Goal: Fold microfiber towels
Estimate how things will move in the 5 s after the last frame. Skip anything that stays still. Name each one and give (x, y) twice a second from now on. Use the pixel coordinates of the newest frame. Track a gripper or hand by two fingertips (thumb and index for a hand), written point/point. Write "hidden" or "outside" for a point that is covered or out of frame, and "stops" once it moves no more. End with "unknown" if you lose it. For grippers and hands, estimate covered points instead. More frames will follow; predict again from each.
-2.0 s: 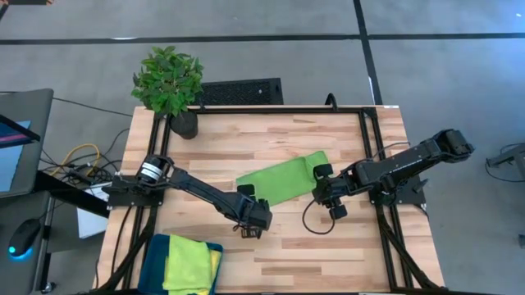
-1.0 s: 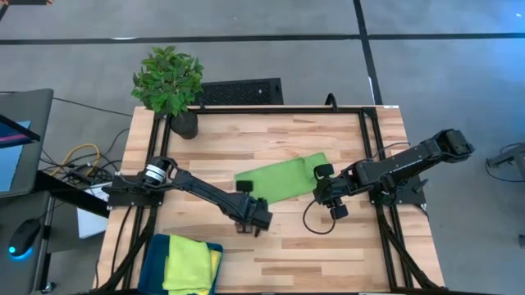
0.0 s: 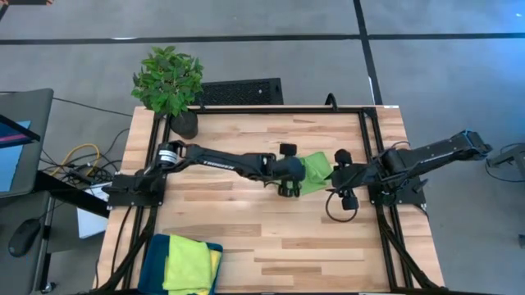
green microfiber towel: (303, 174) (305, 174) (307, 174) (307, 174) (307, 174) (307, 174) (307, 174) (298, 176) (284, 180) (265, 188) (226, 211)
robot's left gripper: (299, 170)/(299, 170) (314, 164)/(314, 164) (319, 164)/(319, 164) (320, 159)/(320, 167) (306, 166)/(306, 176) (298, 190)/(295, 200) (298, 188)/(296, 197) (293, 188)/(291, 197) (283, 195)/(283, 195) (253, 204)/(253, 204) (216, 223)/(216, 223)
robot's right gripper: (327, 190)/(325, 179) (327, 190)/(325, 179) (327, 190)/(325, 179) (327, 190)/(325, 179) (327, 190)/(325, 179) (327, 190)/(325, 179) (327, 192)/(325, 181) (326, 192)/(324, 181) (326, 192)/(324, 181) (322, 192)/(320, 181) (320, 199)/(317, 188)

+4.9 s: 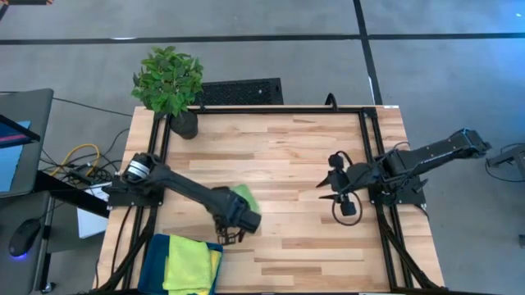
green microfiber towel: (235, 204) (189, 238) (186, 249) (188, 253) (190, 255) (192, 257) stops
robot's left gripper: (224, 218)/(224, 218) (193, 244)/(193, 244) (184, 261)/(184, 261) (188, 280)/(188, 280) (195, 280)/(196, 281) (194, 277)/(198, 284) (207, 245)/(207, 246) (228, 205)/(228, 205) (221, 178)/(221, 178) (195, 168)/(195, 168) (201, 171)/(201, 171)
robot's right gripper: (319, 198)/(317, 186) (318, 199)/(315, 187) (308, 205)/(305, 194) (303, 210)/(299, 199) (302, 210)/(298, 199) (302, 210)/(298, 199) (308, 200)/(306, 189) (323, 179)/(323, 178) (331, 173)/(331, 173) (335, 171)/(335, 170) (333, 168)/(333, 167)

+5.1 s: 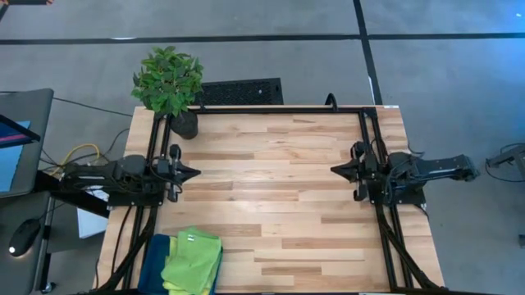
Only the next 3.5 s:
human hand: outside outside outside outside outside (0, 263)/(6, 251) (1, 240)/(16, 227) (1, 242)/(17, 229)

